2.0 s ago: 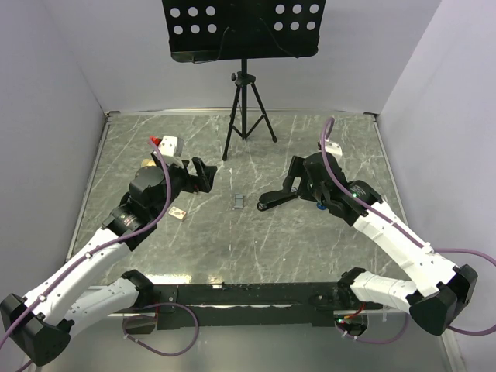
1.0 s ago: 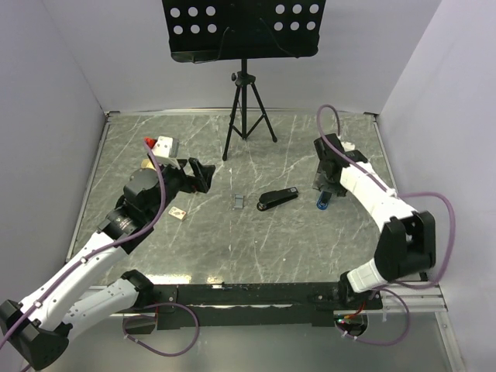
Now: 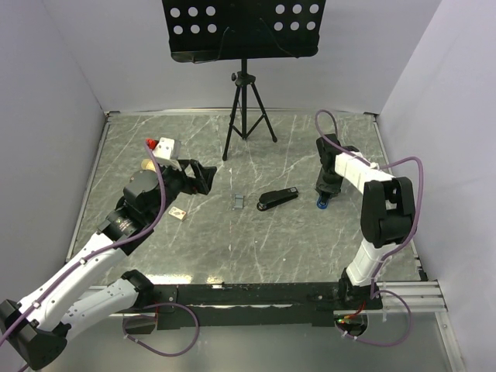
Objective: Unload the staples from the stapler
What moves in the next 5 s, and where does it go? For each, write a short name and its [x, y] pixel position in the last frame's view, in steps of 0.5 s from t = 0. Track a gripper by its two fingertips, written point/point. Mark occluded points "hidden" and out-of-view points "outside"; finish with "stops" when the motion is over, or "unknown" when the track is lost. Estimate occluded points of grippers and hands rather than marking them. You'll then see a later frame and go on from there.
blue stapler: [327, 193] [313, 200] [285, 209] [264, 211] [263, 209] [263, 209] [262, 209] [263, 211] [260, 209] [257, 206] [254, 206]
robot's left gripper: [190, 161]/[215, 167] [199, 171]/[220, 174] [226, 197]/[239, 195] [244, 206]/[254, 204] [255, 217]/[263, 215] [256, 220]/[263, 219] [263, 222]/[263, 222] [264, 224]/[264, 224] [262, 222]/[263, 222] [250, 221]/[250, 221] [249, 223]/[249, 223]
robot's right gripper: [324, 195]/[331, 197] [318, 204]/[325, 206] [286, 218]/[293, 218] [268, 221]/[274, 221] [265, 218]/[272, 219] [266, 218]/[273, 218] [263, 220]/[271, 221] [259, 223]/[268, 224] [271, 218]/[277, 219] [277, 204]/[283, 205] [272, 199]/[279, 199]

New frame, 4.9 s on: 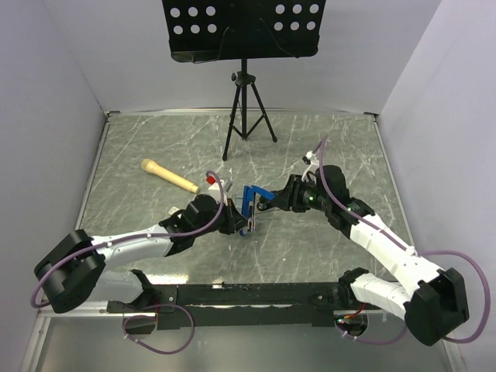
blue stapler: [254, 205] [251, 207] [262, 212] [266, 220] [267, 220] [264, 214] [262, 211] [259, 210] [262, 210] stops
robot's left gripper: [249, 223]/[249, 223] [246, 224]/[246, 224] [246, 238]/[246, 238] [251, 251]/[251, 251] [249, 251]/[249, 251] [248, 242]/[248, 242] [243, 238]/[243, 238] [239, 236]/[239, 236] [239, 238]/[239, 239] [245, 235]/[245, 236] [251, 234]/[251, 234]
robot's right gripper: [272, 199]/[279, 200] [269, 199]/[276, 199] [278, 184]/[282, 184] [262, 183]/[267, 184] [260, 179]/[272, 183] [265, 172]/[279, 178] [253, 183]/[266, 187] [253, 187]/[263, 190] [253, 188]/[263, 192] [253, 176]/[269, 180] [263, 181]/[280, 183]

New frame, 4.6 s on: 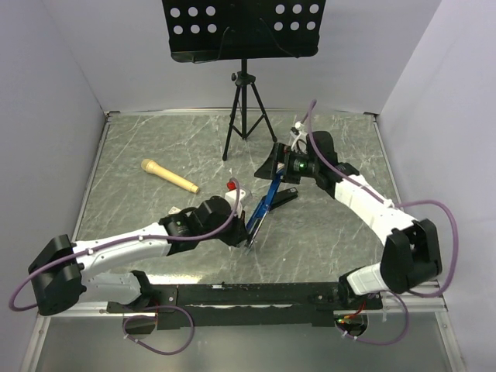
blue stapler: [264, 208] [266, 211] [268, 215] [267, 213] [262, 203] [259, 197] [262, 194] [281, 194] [319, 200] [329, 210] [330, 211]
robot's left gripper: [248, 235]/[248, 235] [253, 236]/[253, 236] [254, 244]/[254, 244] [253, 241]/[253, 241] [254, 234]/[254, 234] [254, 229]/[254, 229] [253, 226]/[254, 226] [248, 215]/[260, 225] [222, 197]/[244, 209] [203, 193]/[228, 203] [198, 190]/[224, 201]
robot's right gripper: [255, 174]/[272, 178] [264, 182]/[281, 185] [264, 179]/[281, 182] [267, 177]/[285, 180] [270, 188]/[283, 191] [257, 196]/[269, 198] [258, 195]/[263, 196] [278, 196]/[283, 197] [326, 204]/[331, 207] [329, 211]/[334, 213] [325, 196]/[339, 204]

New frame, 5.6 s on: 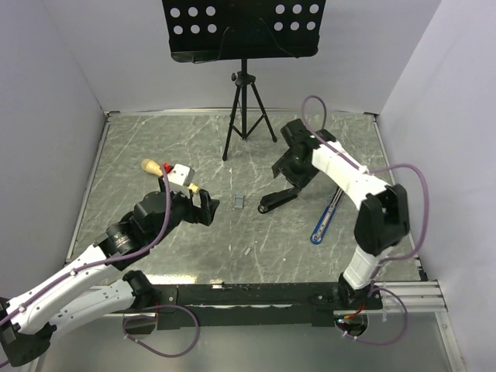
robot's left gripper: [192, 191]/[218, 200] [192, 191]/[218, 200] [193, 191]/[218, 200] [207, 200]/[228, 206] [239, 202]/[252, 205] [257, 207]/[267, 210] [263, 204]/[272, 207] [265, 206]/[271, 208] [272, 209]/[273, 209] [274, 216]/[274, 216] [275, 215]/[275, 215]
robot's right gripper: [277, 178]/[291, 191] [266, 189]/[279, 201] [267, 196]/[274, 202] [274, 201]/[280, 205] [284, 202]/[291, 204] [285, 195]/[292, 196] [284, 198]/[290, 200] [283, 199]/[289, 200] [280, 201]/[286, 202] [274, 207]/[283, 209] [274, 213]/[282, 214]

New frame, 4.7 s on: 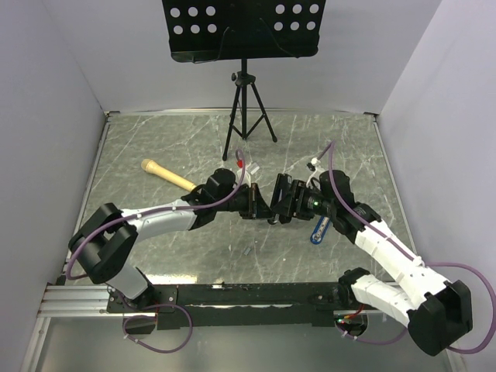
black stapler: [281, 198] [280, 197] [275, 194] [275, 199] [290, 213] [290, 216] [281, 206] [276, 204] [271, 208] [270, 217] [283, 228]
robot's left gripper: [276, 216]/[276, 216] [274, 215]/[274, 215] [262, 213]/[262, 213] [257, 224]/[257, 224] [267, 249]/[267, 249] [265, 245]/[265, 245] [255, 226]/[255, 226] [253, 227]/[253, 227] [250, 234]/[250, 234] [248, 244]/[248, 244] [258, 252]/[258, 252]
robot's right gripper: [272, 209]/[282, 211] [277, 213]/[283, 214] [294, 193]/[300, 195] [294, 183]/[300, 185] [292, 171]/[300, 174] [290, 173]/[305, 178] [290, 180]/[307, 185] [290, 187]/[306, 192] [283, 186]/[299, 192] [277, 182]/[293, 187] [262, 181]/[278, 186]

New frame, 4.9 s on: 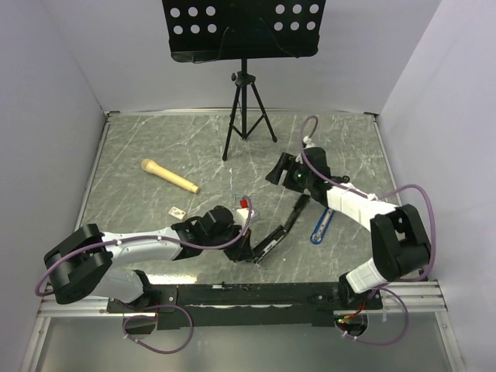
black stapler: [282, 230] [285, 220] [283, 210] [274, 207] [267, 206] stops
robot's left gripper: [254, 255]/[254, 255] [267, 241]/[267, 241] [257, 230]/[257, 230] [249, 225]/[249, 225] [247, 226]/[247, 226] [247, 226]/[247, 226] [246, 226]/[246, 226] [246, 225]/[246, 225] [246, 224]/[246, 224] [249, 225]/[249, 225] [251, 225]/[251, 225]
robot's right gripper: [267, 177]/[283, 183] [254, 174]/[270, 180] [261, 157]/[278, 161] [271, 201]/[284, 205] [251, 223]/[259, 224] [247, 228]/[252, 228] [248, 235]/[252, 235] [256, 235]/[259, 235] [258, 233]/[267, 233] [265, 210]/[277, 219] [262, 204]/[272, 216]

